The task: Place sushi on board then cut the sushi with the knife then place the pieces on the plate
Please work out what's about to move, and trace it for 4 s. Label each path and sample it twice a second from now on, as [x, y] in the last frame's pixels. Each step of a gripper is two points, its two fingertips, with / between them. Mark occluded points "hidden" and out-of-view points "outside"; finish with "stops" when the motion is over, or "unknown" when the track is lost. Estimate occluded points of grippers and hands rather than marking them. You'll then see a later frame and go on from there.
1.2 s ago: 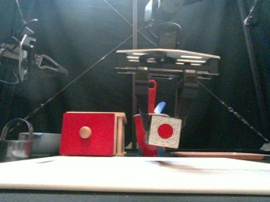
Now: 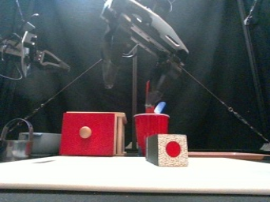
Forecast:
robot's left gripper: [67, 69]/[67, 69] [70, 61]/[70, 61] [71, 59]/[71, 59] [72, 52]/[72, 52] [73, 58]/[73, 57] [71, 65]/[71, 65] [69, 70]/[69, 70] [69, 71]/[69, 71] [67, 74]/[67, 74]
robot's right gripper: [114, 89]/[148, 104] [110, 65]/[115, 90] [135, 80]/[132, 95] [168, 69]/[168, 82] [168, 85]/[169, 93] [151, 90]/[153, 97] [149, 94]/[150, 100] [149, 94]/[152, 99] [149, 97]/[151, 100]

